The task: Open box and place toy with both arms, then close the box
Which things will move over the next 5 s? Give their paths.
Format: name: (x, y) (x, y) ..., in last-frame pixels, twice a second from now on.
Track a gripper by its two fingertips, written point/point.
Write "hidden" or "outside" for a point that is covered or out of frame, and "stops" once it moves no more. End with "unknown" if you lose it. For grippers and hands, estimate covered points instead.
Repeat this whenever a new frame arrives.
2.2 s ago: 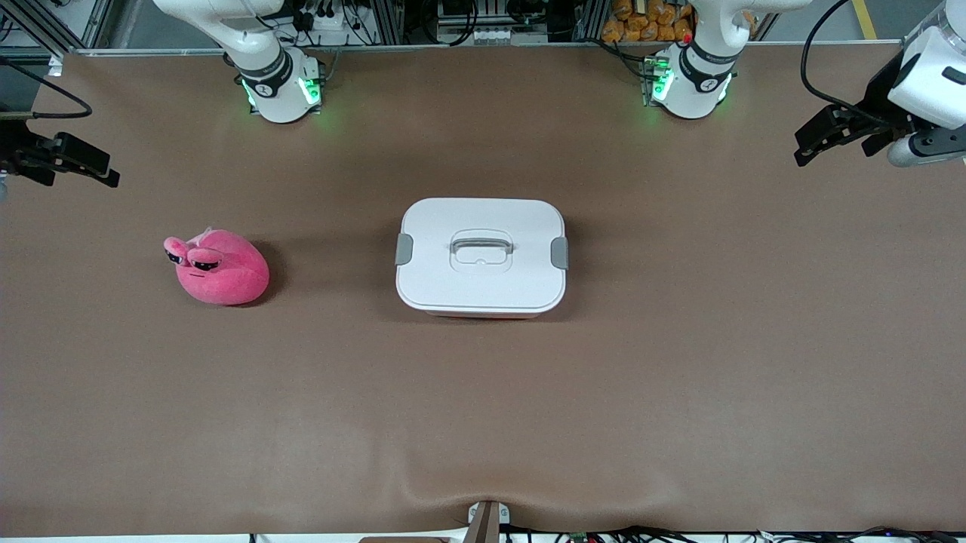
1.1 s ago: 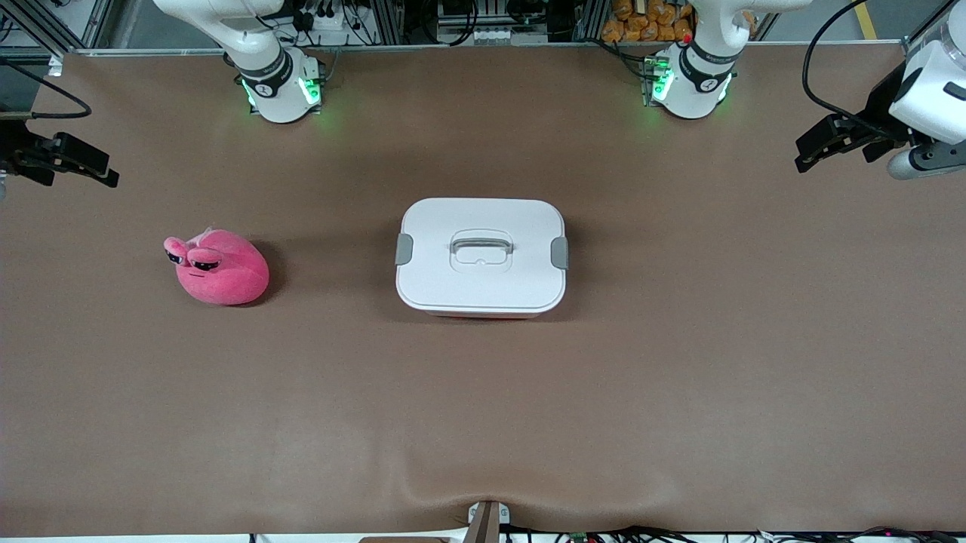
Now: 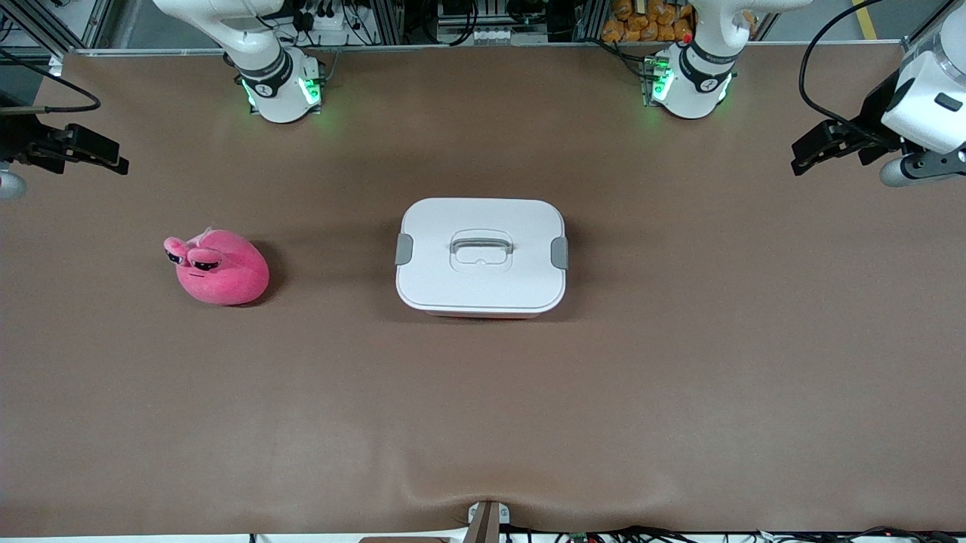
robot's left gripper: (796, 170)/(858, 160) (796, 170)/(858, 160) (796, 168)/(857, 158) (793, 170)/(854, 161) (780, 178)/(840, 167) (726, 192)/(782, 174) (674, 206)/(724, 182) (617, 218)/(659, 187) (547, 230)/(578, 192) (507, 242)/(524, 203) (484, 252)/(492, 214)
robot's right gripper: (66, 168)/(125, 168) (67, 167)/(127, 168) (68, 168)/(127, 168) (65, 168)/(124, 169) (58, 167)/(117, 169) (75, 180)/(132, 181) (94, 211)/(150, 212) (172, 249)/(229, 242) (227, 268)/(277, 255) (209, 299)/(251, 276) (194, 277)/(233, 246)

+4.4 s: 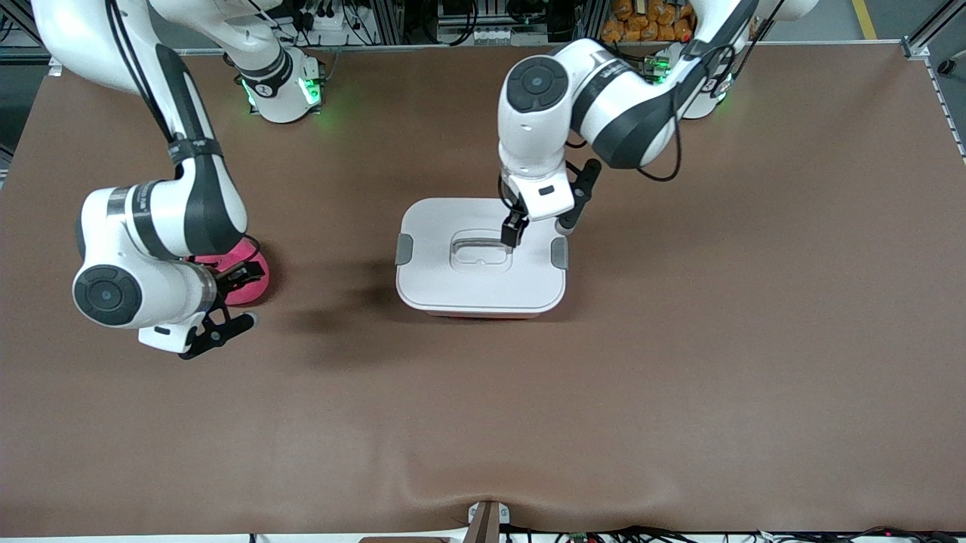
pink plush toy: (220, 267) (220, 267) (220, 267) (221, 267) (226, 268) (226, 276) (224, 290) (248, 293) (276, 312) (296, 318) (309, 299)
white box lid with grey handle: (481, 255) (481, 255) (481, 255) (481, 255) (481, 255) (481, 255) (481, 255) (479, 254) (473, 251) (490, 250) (543, 258)
robot's left gripper: (514, 240)/(533, 201) (487, 252)/(497, 212) (484, 256)/(484, 220) (481, 257)/(480, 225) (481, 256)/(480, 232) (480, 251)/(480, 238) (479, 248)/(479, 243) (478, 247)/(478, 244) (471, 243)/(471, 240) (478, 233)/(479, 230) (541, 247)/(542, 244)
robot's right gripper: (210, 298)/(253, 276) (198, 283)/(238, 255) (199, 278)/(232, 244) (198, 270)/(225, 235) (202, 264)/(215, 247) (194, 276)/(199, 271) (202, 276)/(208, 273) (232, 278)/(237, 275) (249, 299)/(255, 296) (259, 309)/(264, 307) (281, 289)/(286, 289)

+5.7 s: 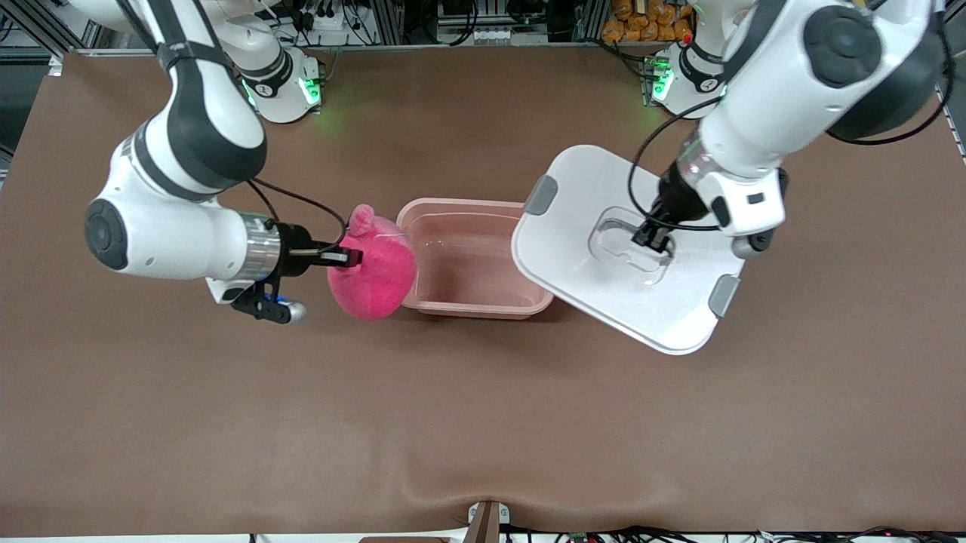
pink plush toy: (371, 267) (396, 255) (417, 244) (422, 241) (425, 240) (427, 241) (429, 244) (432, 249) (436, 254) (438, 259) (442, 264)
white box lid with grey handle: (629, 249) (694, 247) (750, 248) (748, 253) (746, 261) (748, 265) stops
robot's left gripper: (637, 241)/(638, 238) (708, 239)/(710, 236) (765, 247)/(768, 245) (759, 253)/(762, 251) (758, 260)/(761, 258) (761, 268)/(763, 266) stops
robot's right gripper: (357, 255)/(362, 256) (384, 241)/(389, 242) (403, 229)/(409, 230) (407, 227)/(413, 228) (411, 227)/(417, 228) (412, 228)/(418, 229) (415, 233)/(420, 235) (416, 238)/(422, 240) (417, 243)/(422, 245) (417, 252)/(423, 253) (424, 257)/(429, 258)

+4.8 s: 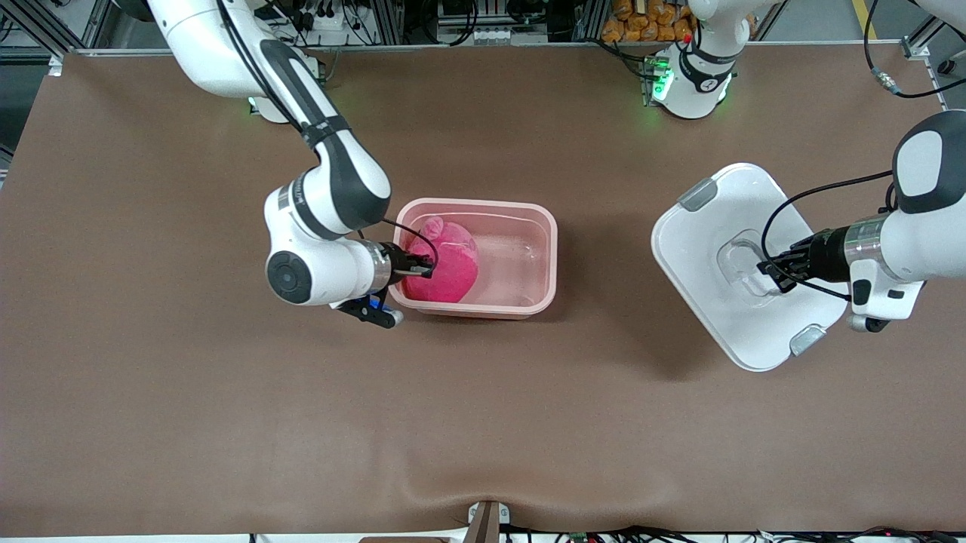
pink plush toy: (439, 262) (445, 266) (457, 268) (471, 268) (483, 268) (491, 268) (483, 267) (470, 265) (461, 264) (473, 262) (474, 261)
white box lid with grey handle: (750, 267) (752, 267) (756, 268) (760, 268) (762, 268) (766, 268) (768, 268) (768, 268) (768, 268) (763, 268) (720, 260)
robot's left gripper: (762, 269)/(764, 266) (765, 269)/(767, 267) (767, 269)/(770, 267) (773, 270)/(775, 268) (775, 270)/(777, 268) (779, 270)/(781, 268) (781, 270)/(784, 268) (781, 270)/(784, 268) (781, 270)/(784, 268) (779, 270)/(781, 268) (743, 266)/(745, 263)
robot's right gripper: (422, 257)/(427, 258) (432, 255)/(437, 256) (453, 256)/(459, 257) (479, 261)/(485, 261) (499, 265)/(505, 266) (514, 261)/(520, 261) (505, 259)/(532, 260) (490, 261)/(528, 263) (481, 263)/(521, 266) (446, 265)/(488, 271) (342, 258)/(392, 264)

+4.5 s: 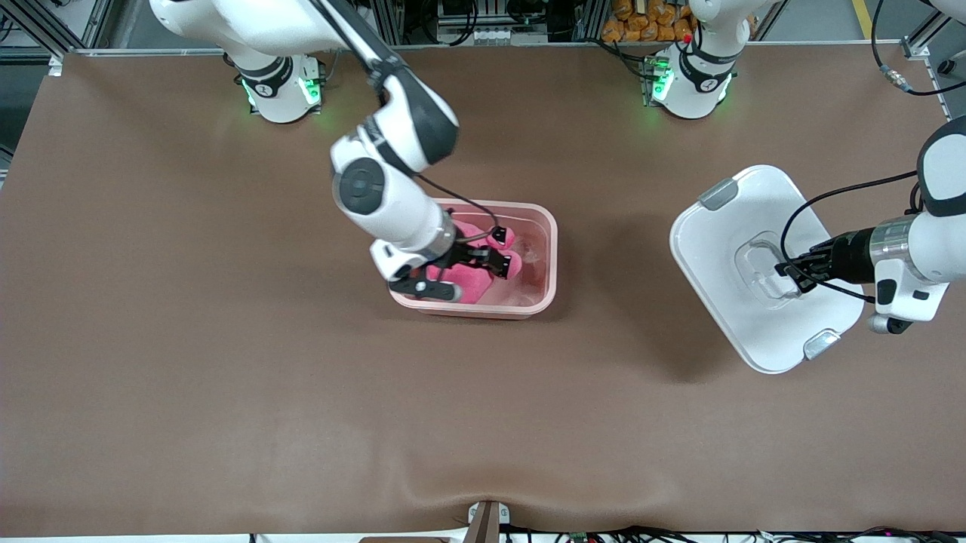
white box lid with grey handle: (767, 268) (723, 261) (674, 255) (598, 255) (556, 264) (521, 271) (491, 268) (478, 262) stops
robot's left gripper: (779, 270)/(782, 268) (747, 267)/(749, 264) (686, 255)/(689, 252) (608, 253)/(609, 250) (562, 264)/(563, 261) (523, 265)/(523, 262) (490, 259)/(490, 256) (476, 254)/(476, 251) stops
robot's right gripper: (451, 264)/(493, 270) (349, 261)/(398, 266) (256, 247)/(309, 250) (154, 236)/(209, 233) (74, 207)/(132, 202) (56, 188)/(114, 183) (52, 186)/(112, 182) (52, 188)/(111, 185) stops

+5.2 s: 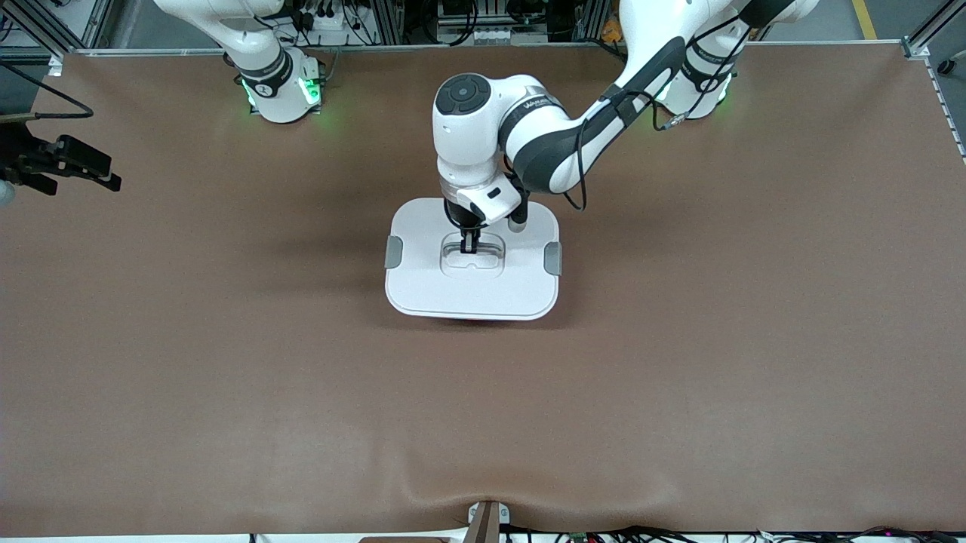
robot's left gripper: (470, 250)/(471, 247) (471, 248)/(472, 245) (468, 244)/(468, 241) (471, 243)/(471, 240) (473, 246)/(474, 243) (476, 247)/(476, 245) (476, 248)/(476, 245) (477, 264)/(477, 236) (473, 259)/(474, 219) (520, 272)/(528, 227) (611, 294)/(632, 248)

